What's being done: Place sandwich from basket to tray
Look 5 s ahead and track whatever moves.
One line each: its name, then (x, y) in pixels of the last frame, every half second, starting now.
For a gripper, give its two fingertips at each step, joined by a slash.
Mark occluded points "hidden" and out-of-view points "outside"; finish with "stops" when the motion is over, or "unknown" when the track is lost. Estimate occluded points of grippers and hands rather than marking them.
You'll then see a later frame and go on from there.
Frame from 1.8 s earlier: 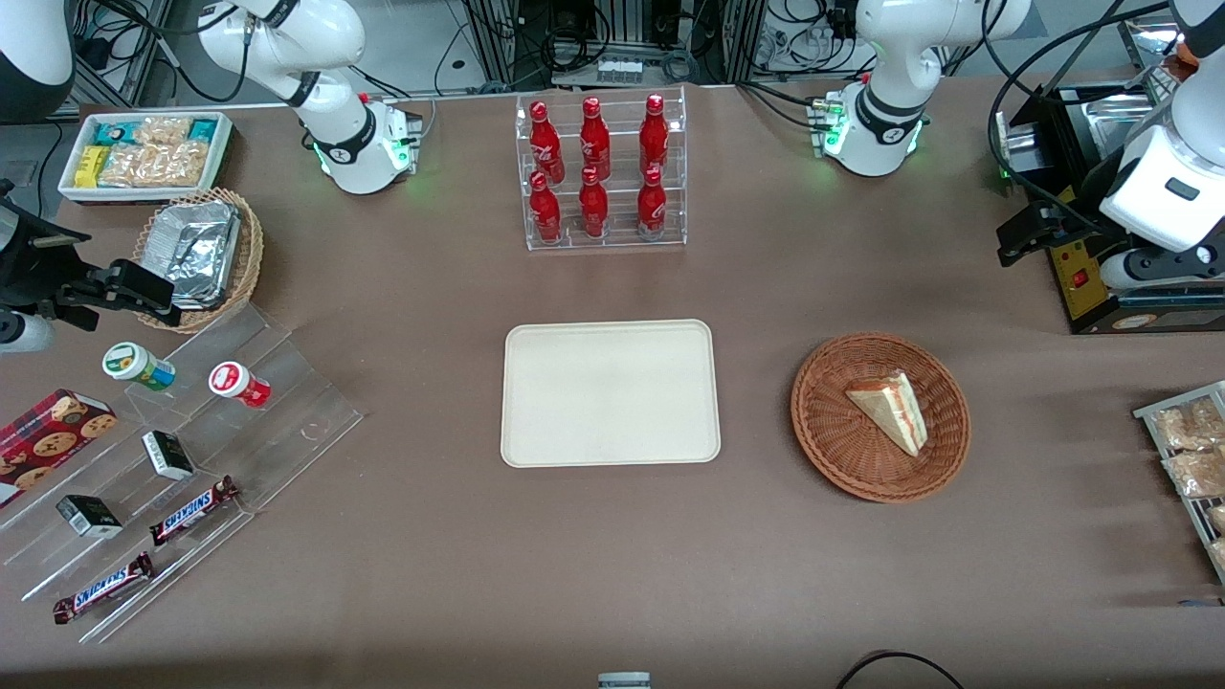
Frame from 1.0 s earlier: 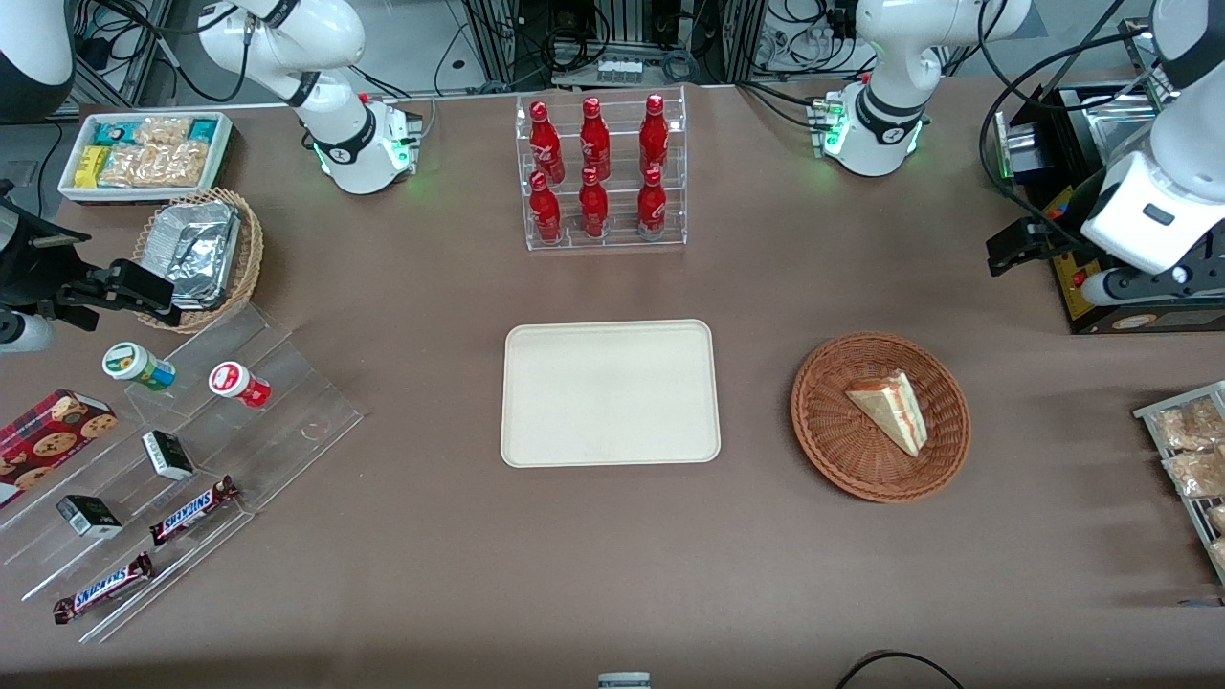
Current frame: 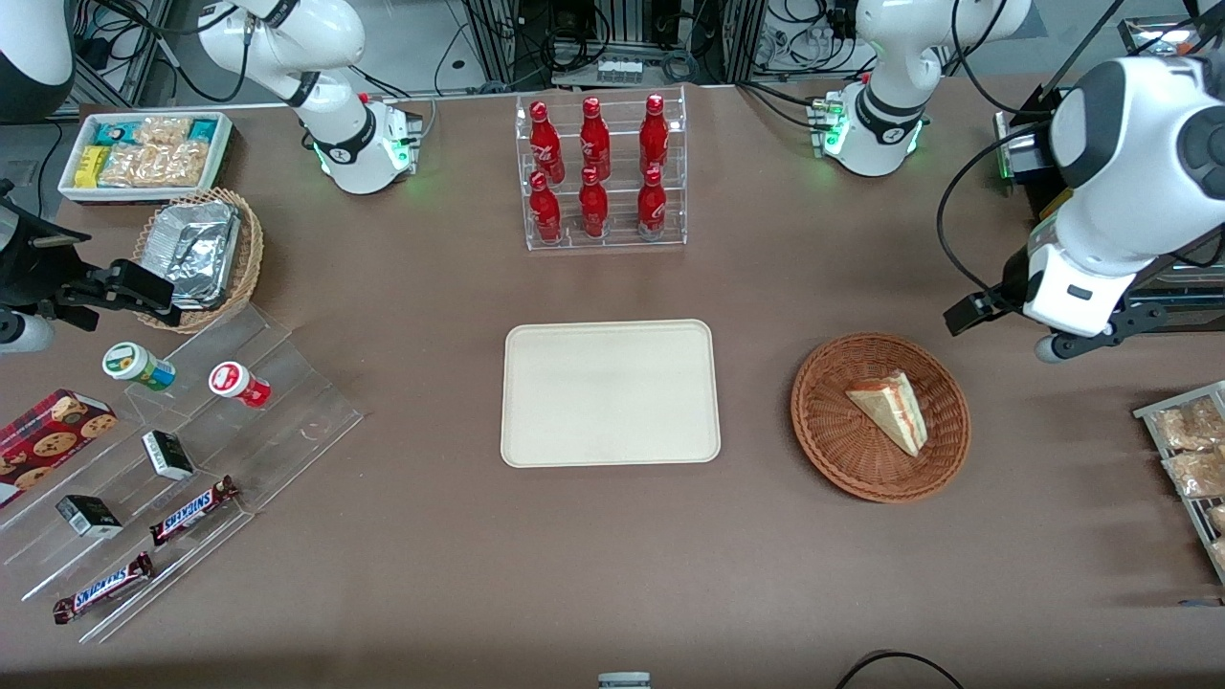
triangular sandwich: (890, 410) (890, 410) (890, 410) (890, 410) (890, 410) (890, 410) (890, 409) (891, 406) (889, 404) (829, 394) (754, 387)
gripper: (956, 328)/(1016, 305) (940, 354)/(988, 321) (915, 366)/(959, 332) (897, 384)/(940, 352) (887, 405)/(925, 373) (877, 411)/(911, 381) (879, 404)/(893, 390) (891, 387)/(899, 381) (888, 383)/(896, 378) (831, 362)/(840, 360) (751, 353)/(761, 352)

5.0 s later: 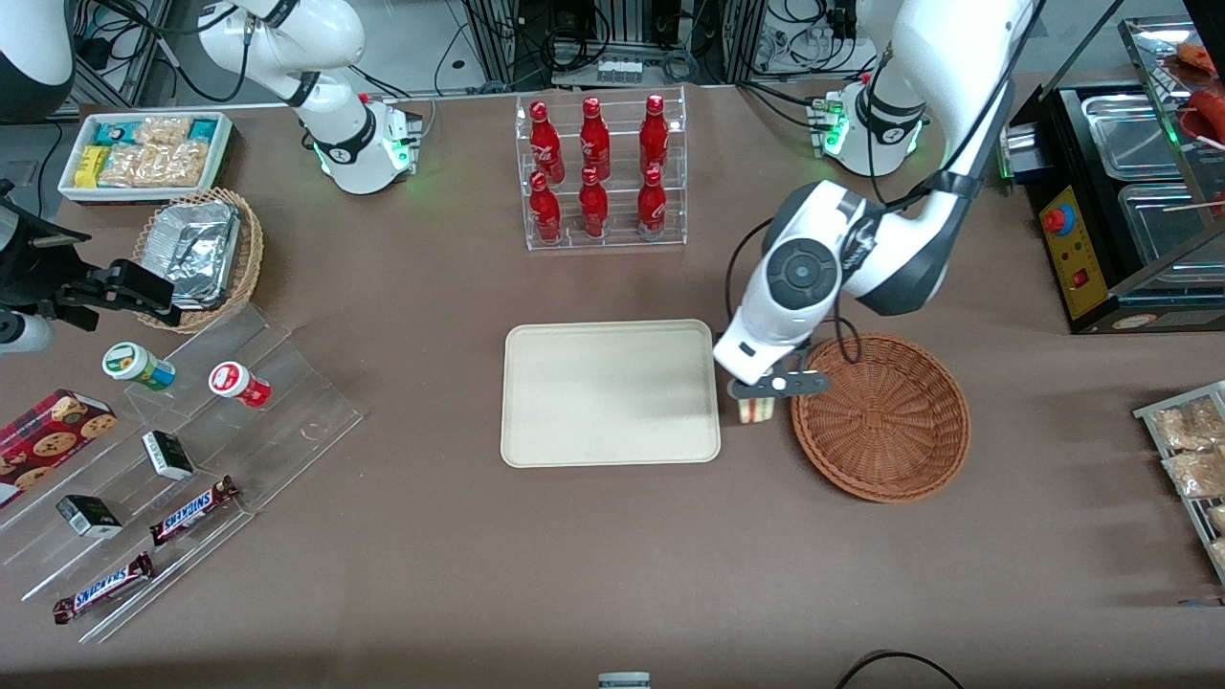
triangular sandwich: (756, 387) (688, 387) (663, 395) (649, 401) stops
gripper: (754, 353)/(763, 352) (689, 355)/(698, 355) (666, 369)/(675, 369) (652, 375)/(660, 375) (652, 379)/(661, 379) (640, 380)/(671, 380) (627, 383)/(678, 381) (630, 402)/(684, 396) (676, 392)/(737, 384) (740, 387)/(805, 371) (837, 393)/(907, 372)

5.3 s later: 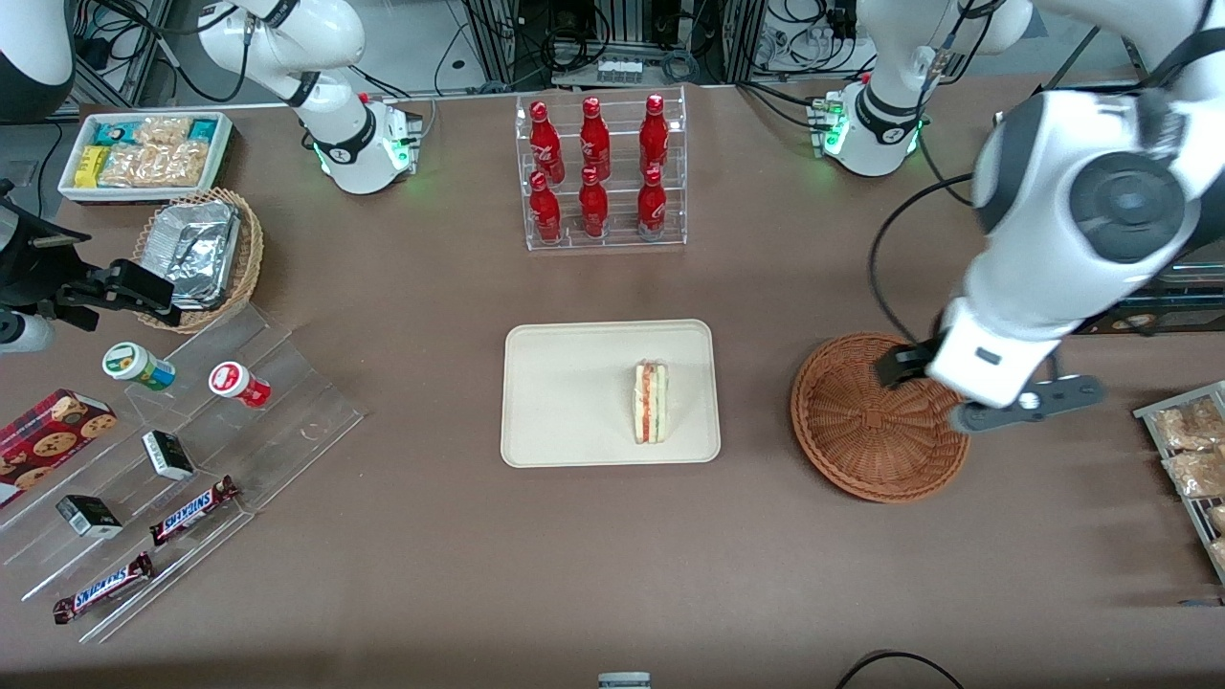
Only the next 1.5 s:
gripper: (894, 383)/(967, 364) (962, 351)/(1041, 334) (990, 333)/(1069, 316) (1024, 305)/(1103, 286)

